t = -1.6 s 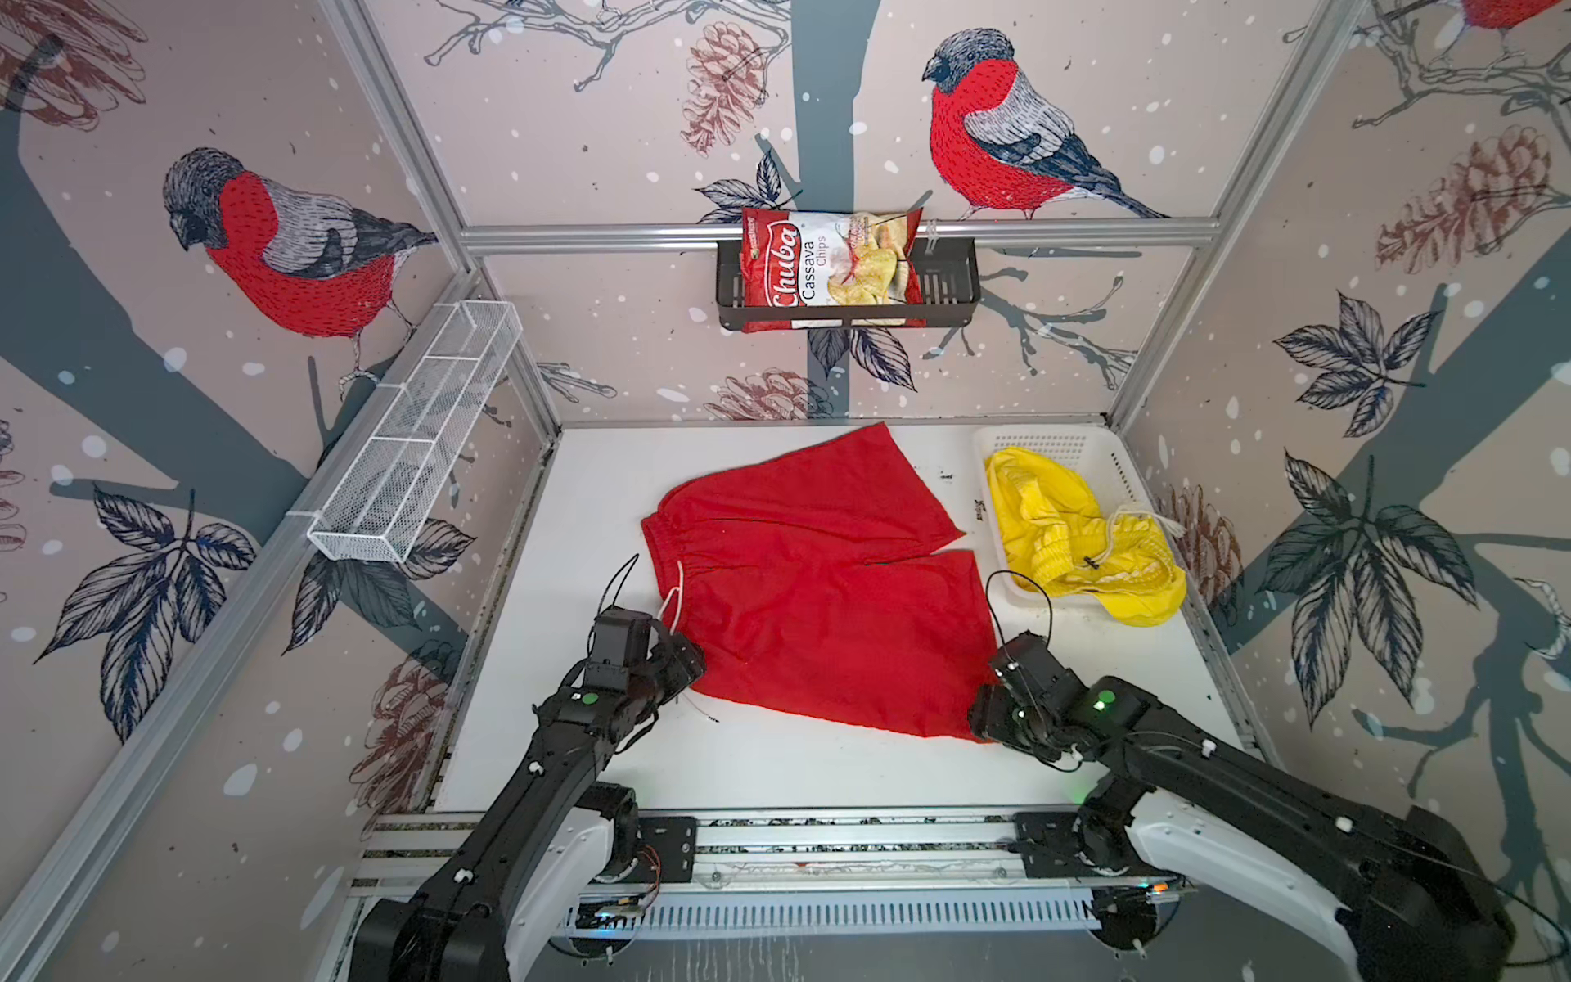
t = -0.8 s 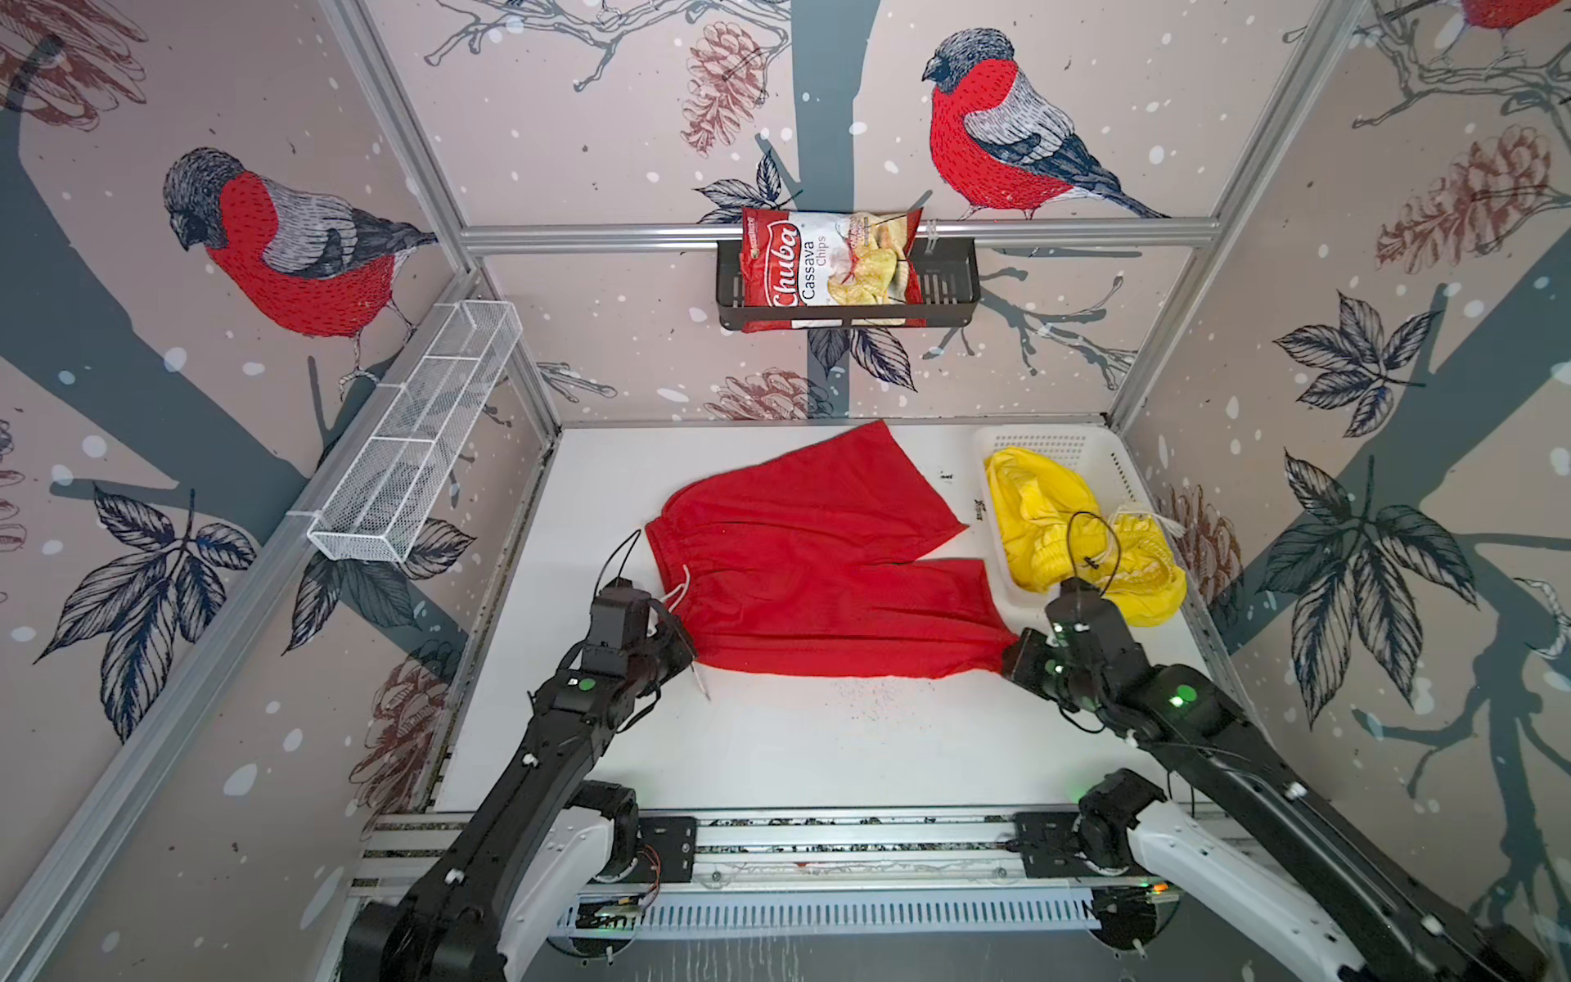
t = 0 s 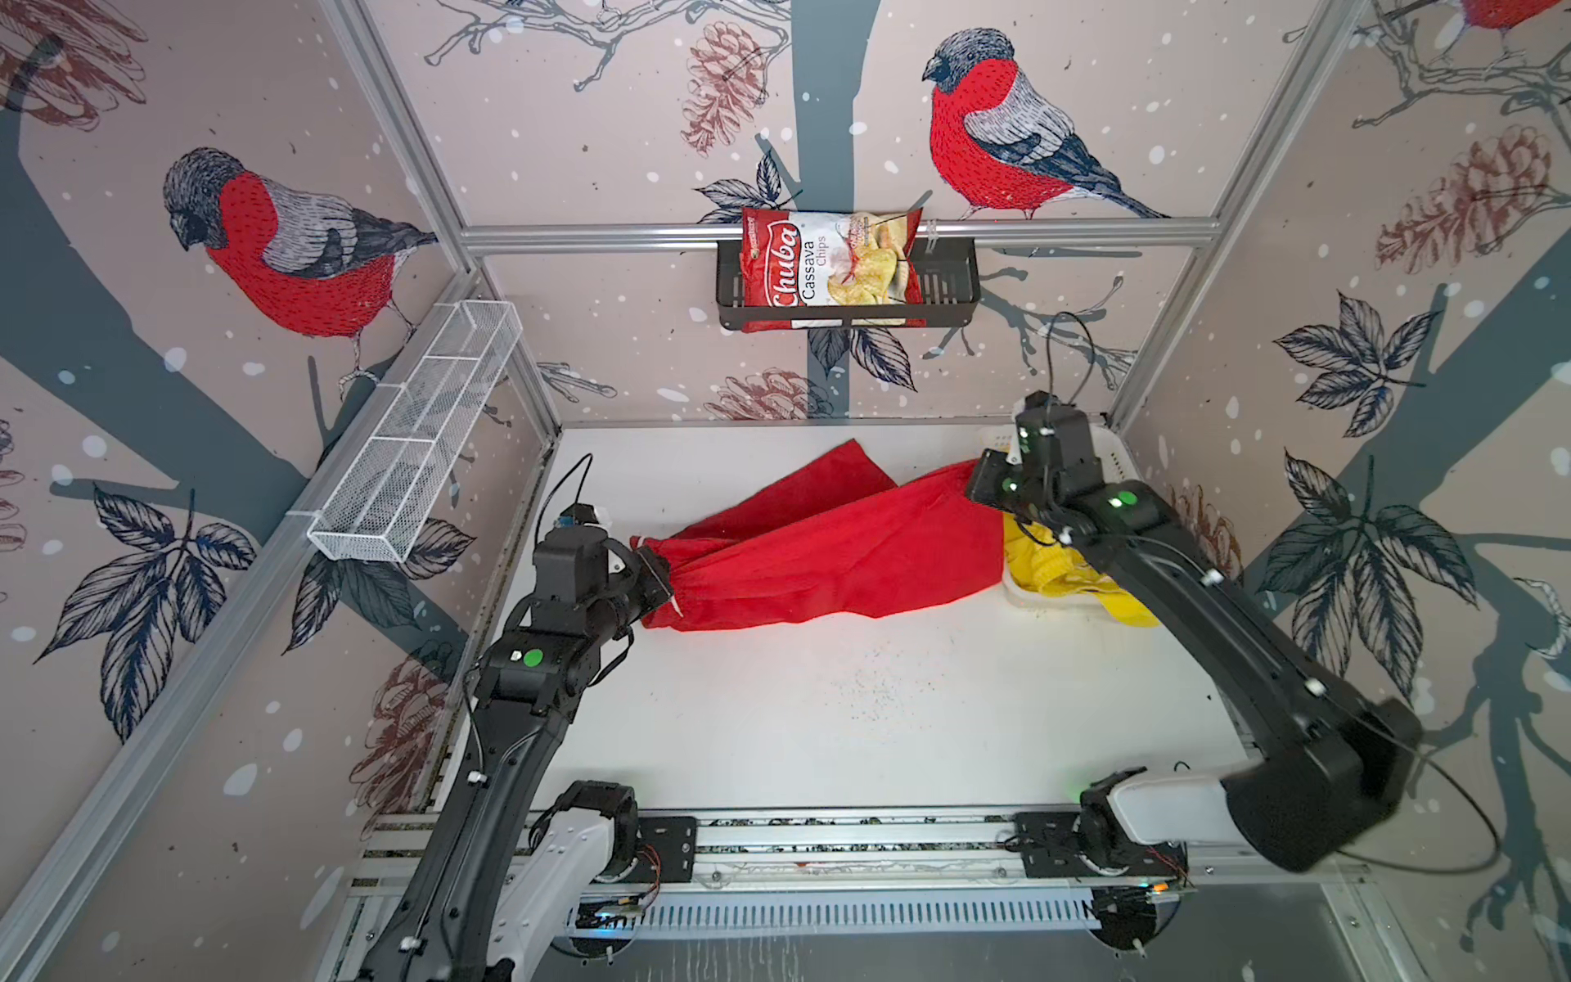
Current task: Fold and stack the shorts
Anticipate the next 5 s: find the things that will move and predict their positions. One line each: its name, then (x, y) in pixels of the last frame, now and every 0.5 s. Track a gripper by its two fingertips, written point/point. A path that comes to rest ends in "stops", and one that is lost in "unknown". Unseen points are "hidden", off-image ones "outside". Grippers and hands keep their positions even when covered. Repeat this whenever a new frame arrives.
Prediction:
red shorts: (840, 550) (819, 554) (799, 558) (789, 560) (789, 564) (793, 588) (795, 601) (797, 600) (806, 593) (808, 590) (821, 587)
robot's left gripper: (660, 564)/(662, 563) (653, 585)/(655, 584) (627, 615)/(647, 594) (616, 588)/(643, 564) (677, 575)/(711, 559) (745, 594)/(774, 587) (759, 567)/(784, 562) (753, 512)/(772, 508) (768, 553)/(789, 549) (759, 561)/(779, 556) (742, 559)/(759, 553)
robot's right gripper: (979, 469)/(981, 469) (896, 449)/(897, 449) (879, 444)/(897, 448) (878, 444)/(896, 449) (890, 541)/(911, 541) (897, 623)/(919, 626) (872, 599)/(886, 600) (862, 549)/(875, 552) (869, 506)/(878, 510) (859, 559)/(874, 560) (941, 612)/(958, 618)

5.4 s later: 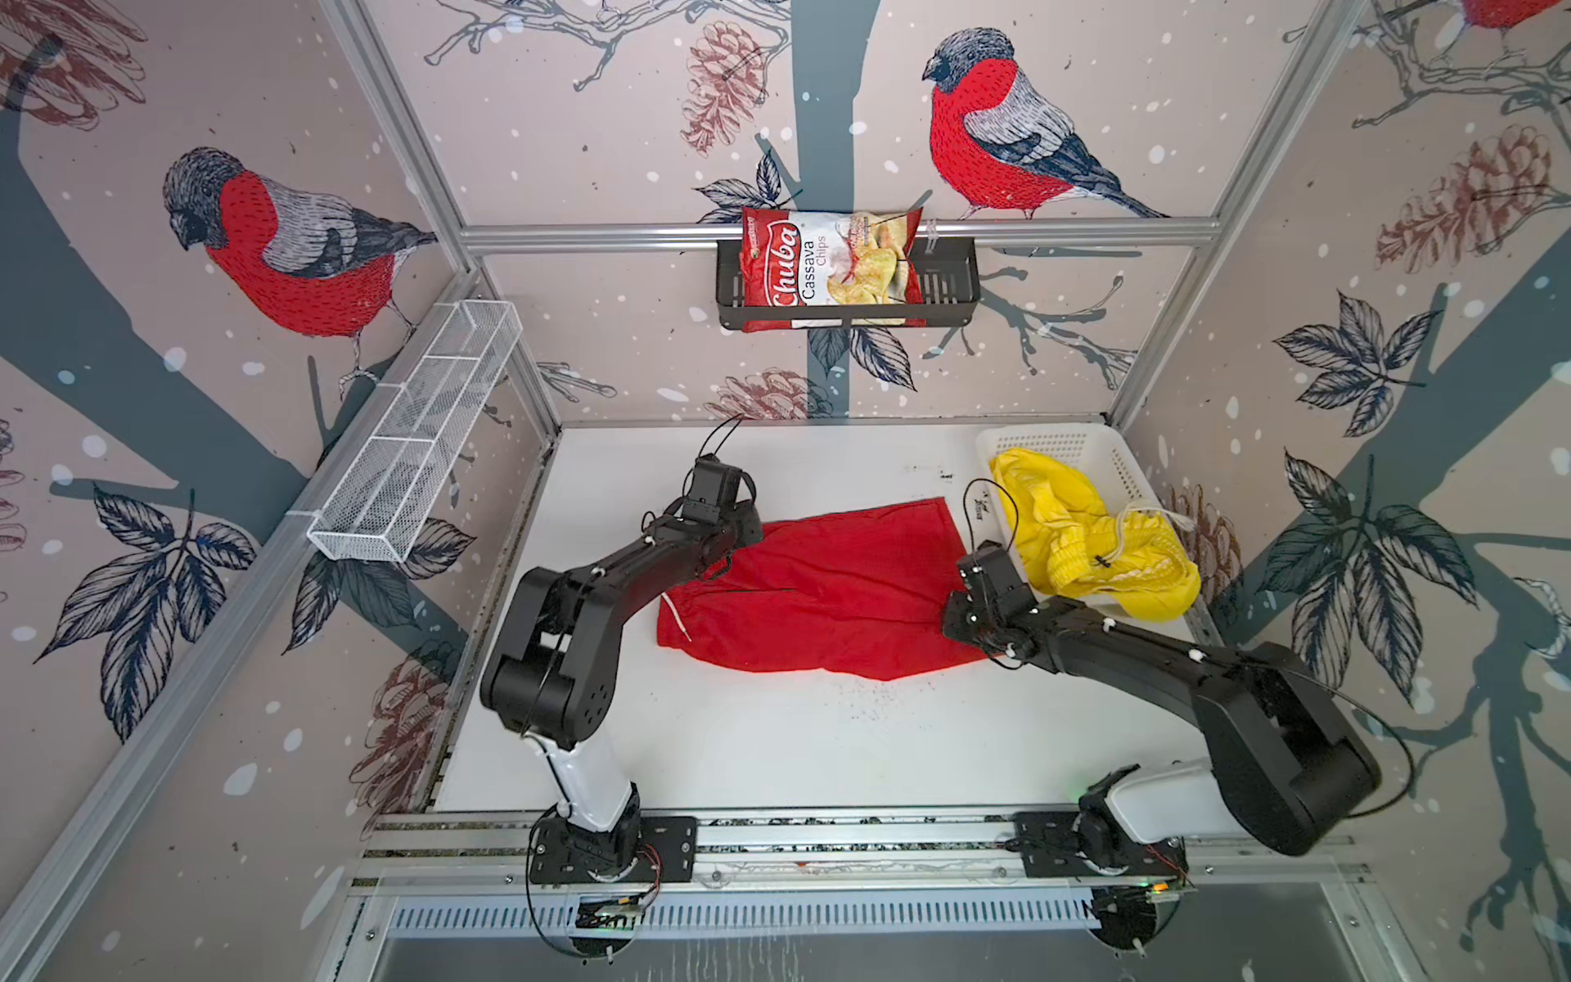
robot's left gripper: (734, 526)/(759, 518) (728, 587)/(754, 580) (679, 652)/(703, 639) (680, 624)/(705, 611) (657, 606)/(694, 585) (635, 642)/(671, 608) (640, 631)/(672, 601) (619, 630)/(661, 589) (582, 659)/(616, 606) (587, 663)/(618, 609) (631, 664)/(655, 615)
robot's right gripper: (940, 613)/(962, 619) (927, 620)/(955, 627) (959, 639)/(988, 652) (926, 602)/(957, 612) (775, 613)/(832, 595) (732, 629)/(783, 594) (852, 610)/(910, 605) (743, 613)/(798, 586) (651, 674)/(692, 623) (643, 657)/(670, 627) (677, 642)/(683, 637)

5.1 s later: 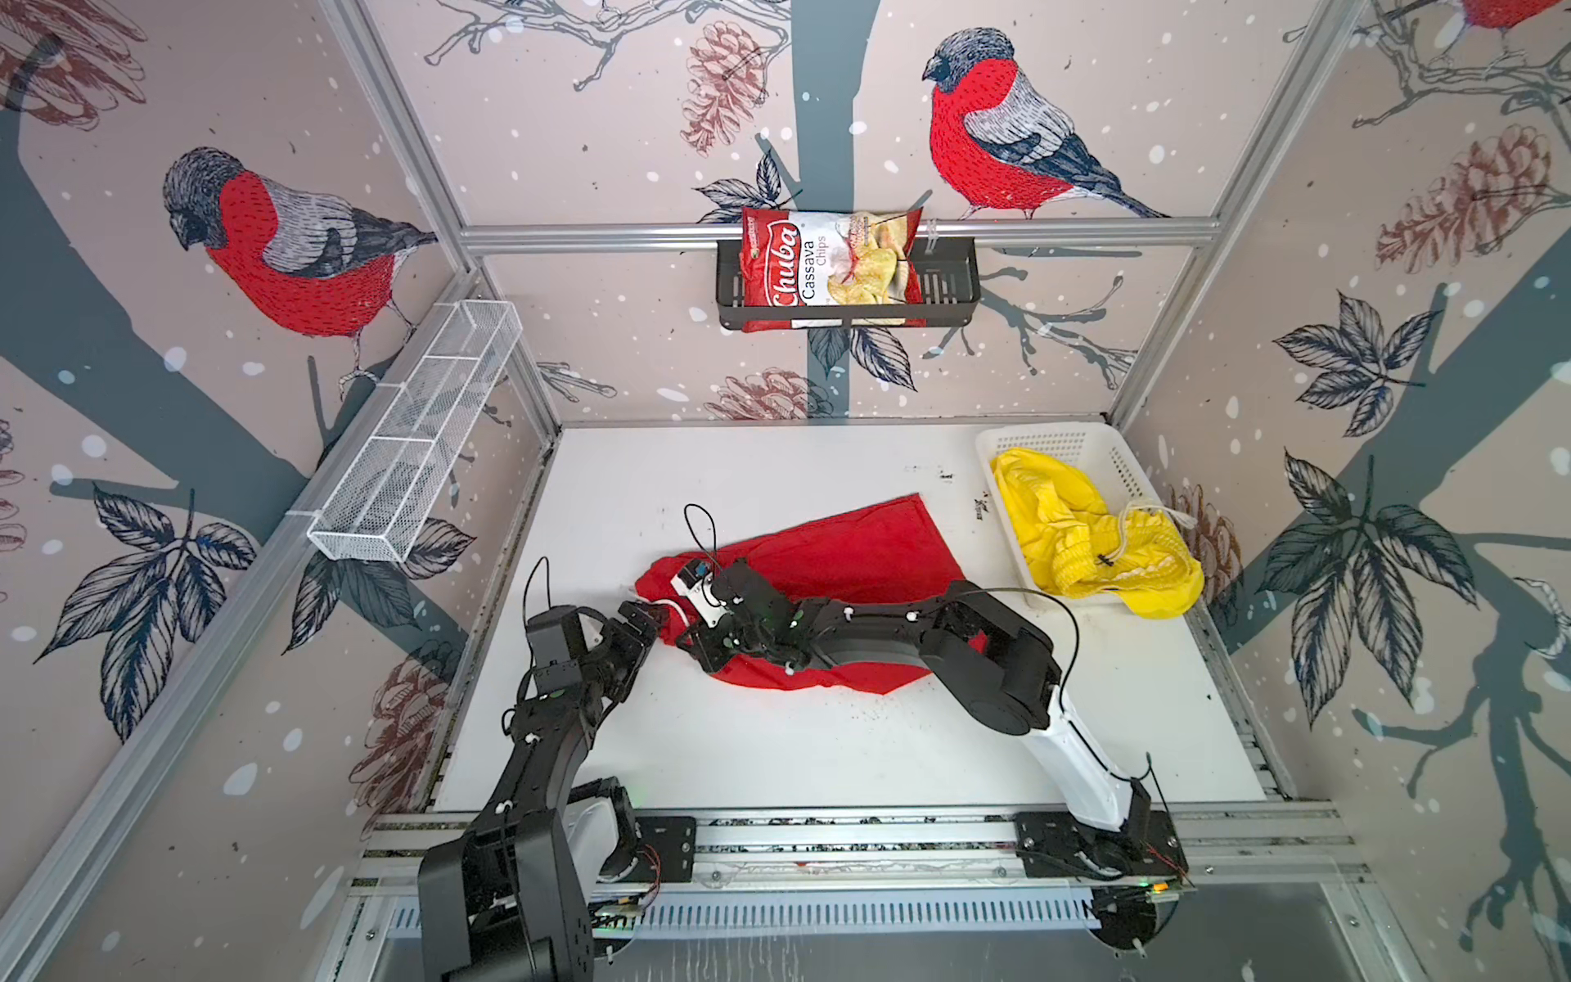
red shorts: (815, 601) (815, 606) (805, 609) (788, 609) (774, 610) (766, 611) (768, 611) (769, 607) (771, 604) stops
robot's left gripper: (640, 656)/(662, 609) (663, 638)/(679, 601) (669, 597)/(672, 592) (661, 567)/(665, 562) (668, 537)/(673, 532) (661, 525)/(666, 521) (679, 530)/(686, 527) (703, 525)/(709, 521) (713, 521)/(719, 517) (715, 516)/(721, 512) (764, 530)/(771, 527)
robot's right gripper: (675, 644)/(679, 641) (667, 650)/(672, 646) (665, 669)/(688, 647) (777, 613)/(786, 609) (709, 620)/(711, 620) (771, 590)/(788, 586) (749, 568)/(750, 567) (703, 558)/(704, 558) (762, 552)/(766, 553) (866, 651)/(869, 651) (871, 672)/(872, 672)

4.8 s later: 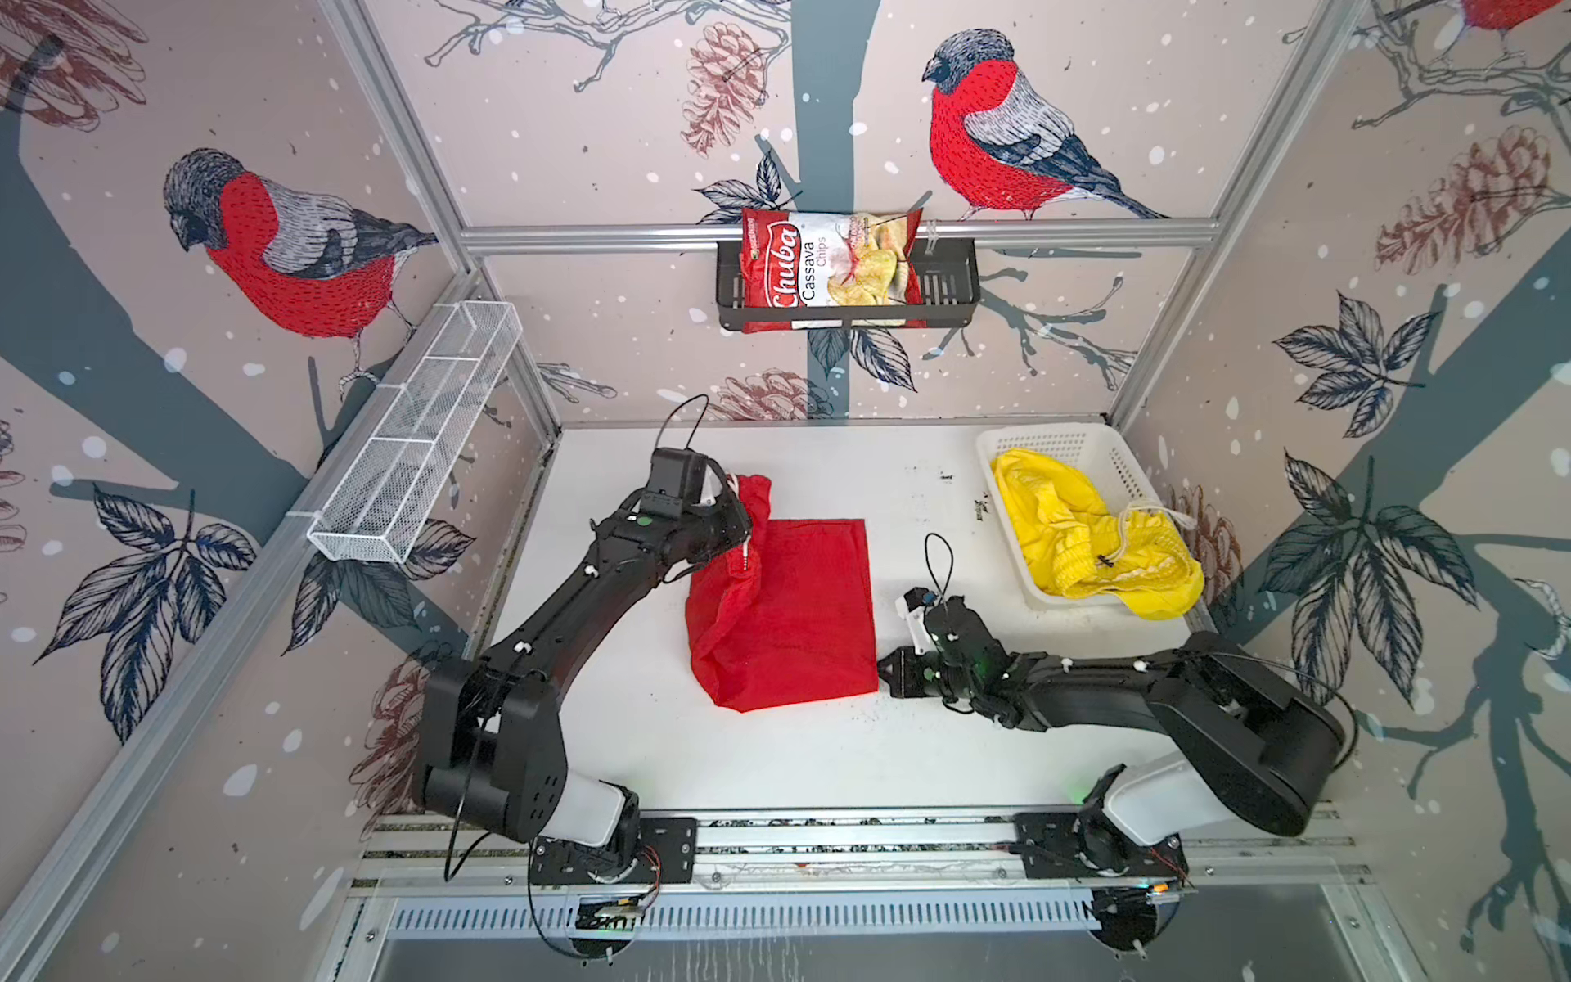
red shorts: (778, 604) (788, 614) (796, 615) (804, 616) (805, 616) (805, 616) (810, 606) (809, 606) (802, 603) (758, 582) (664, 554)
robot's left gripper: (745, 524)/(751, 521) (801, 549)/(808, 546) (832, 573)/(852, 565) (860, 587)/(892, 571) (808, 586)/(834, 577) (756, 641)/(780, 633) (764, 628)/(785, 619) (713, 582)/(753, 566) (721, 588)/(741, 581) (679, 548)/(680, 547) (581, 520)/(582, 519)
robot's right gripper: (875, 669)/(876, 669) (864, 670)/(865, 670) (860, 671)/(861, 671) (892, 665)/(893, 665) (895, 596)/(905, 598) (844, 558)/(851, 560) (845, 550)/(852, 553) (896, 517)/(915, 521) (937, 542)/(961, 546) (945, 555)/(971, 561) (939, 564)/(962, 569)

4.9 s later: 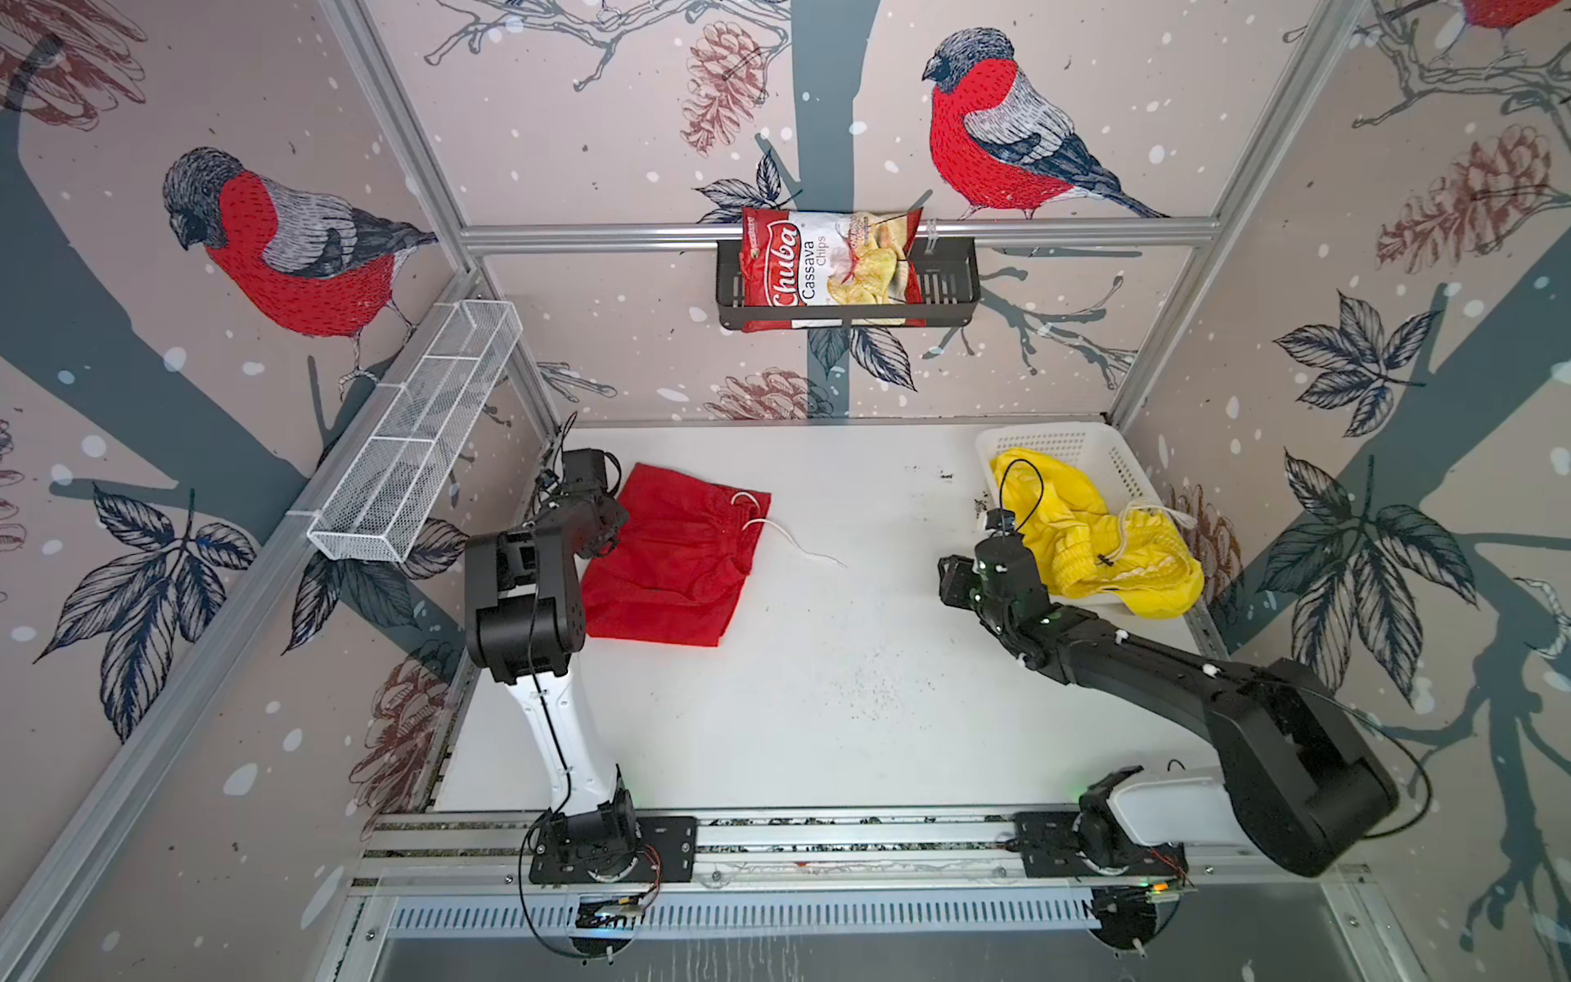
red shorts: (668, 555) (648, 550) (648, 550) (643, 503) (639, 499) (638, 508) (629, 501) (620, 495) stops
robot's left gripper: (595, 529)/(597, 528) (582, 512)/(609, 490) (634, 592)/(663, 569) (618, 541)/(641, 518) (609, 529)/(629, 505) (631, 513)/(658, 483) (717, 485)/(718, 483) (714, 464)/(715, 463) (724, 452)/(728, 447) (728, 451)/(740, 443) (703, 529)/(730, 514)
robot's right gripper: (940, 562)/(964, 568) (931, 557)/(952, 562) (917, 560)/(937, 565) (931, 562)/(953, 567) (929, 566)/(950, 571) (952, 538)/(976, 546) (981, 544)/(1006, 555) (982, 553)/(1005, 563) (985, 543)/(1006, 554) (1043, 508)/(1092, 537) (1067, 544)/(1124, 586)

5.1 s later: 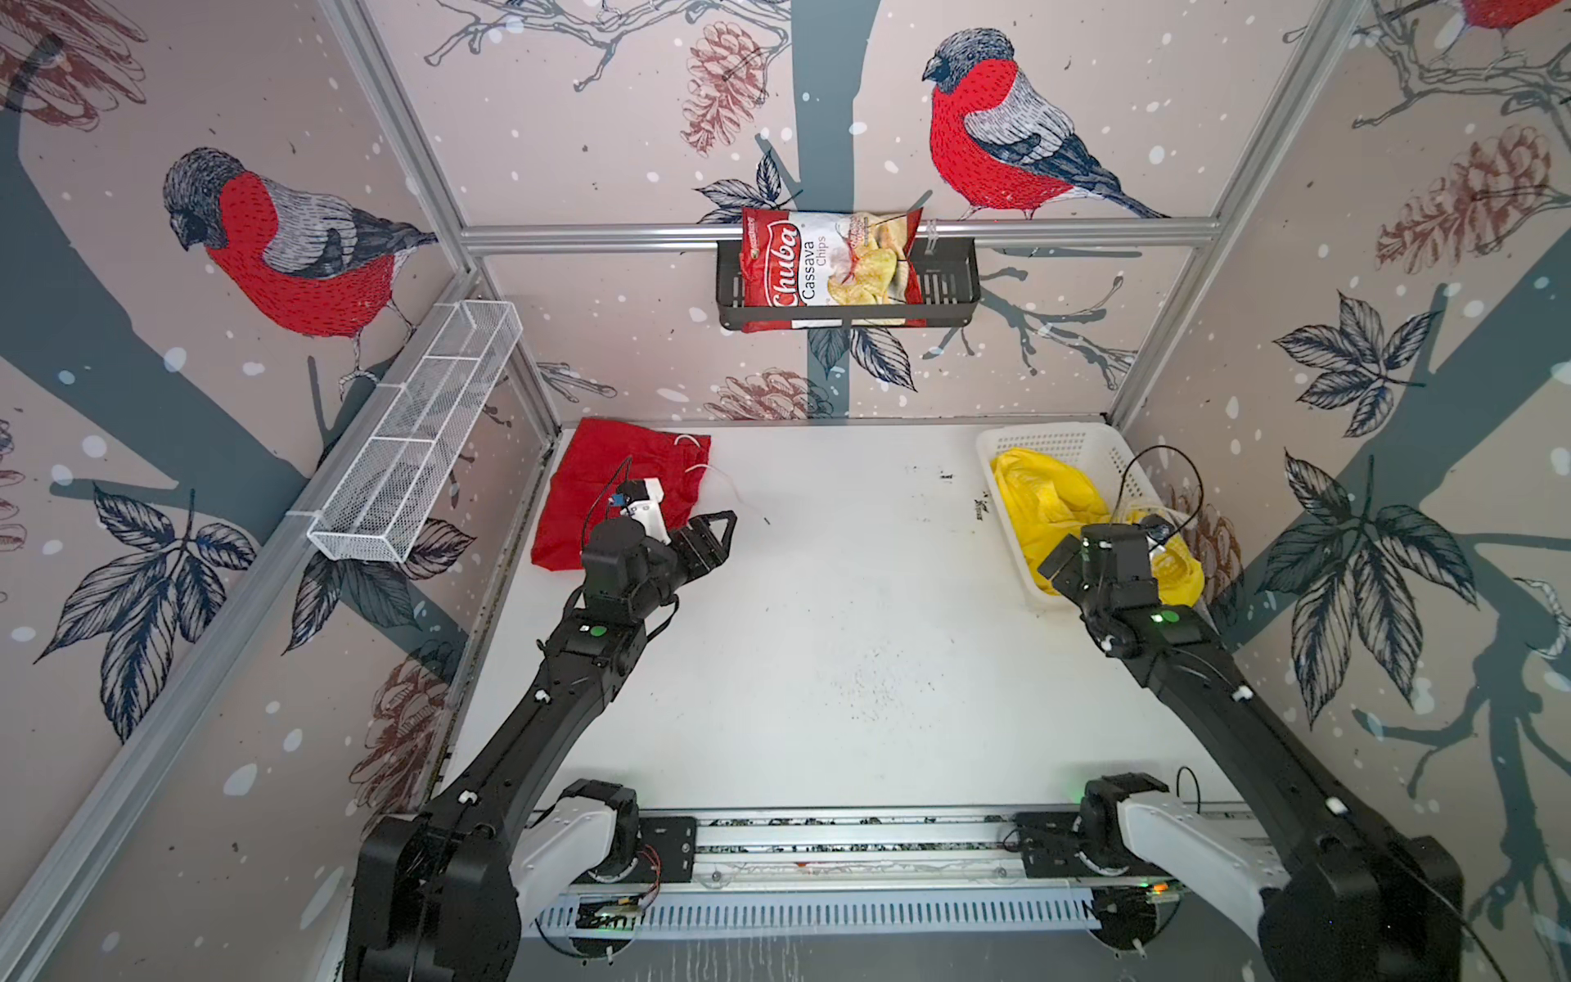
yellow shorts: (1095, 535) (1090, 533) (1087, 528) (1095, 485) (1018, 454) (941, 466) (989, 523) (934, 597) (906, 592) stops
robot's left gripper: (704, 530)/(733, 515) (695, 528)/(732, 510) (681, 522)/(720, 505) (676, 508)/(715, 494) (676, 505)/(716, 488) (686, 503)/(723, 488) (666, 493)/(709, 475) (645, 524)/(693, 501) (694, 561)/(728, 531) (777, 522)/(810, 503) (763, 520)/(800, 505)
robot's right gripper: (1062, 551)/(1118, 592) (1087, 551)/(1089, 552) (1104, 497)/(1106, 498) (1130, 317)/(1131, 318) (1105, 208)/(1105, 210) (1078, 279)/(1078, 280) (1038, 289)/(1039, 290) (759, 503)/(797, 506) (902, 500)/(954, 513) (1019, 513)/(1074, 540) (991, 505)/(1042, 530)

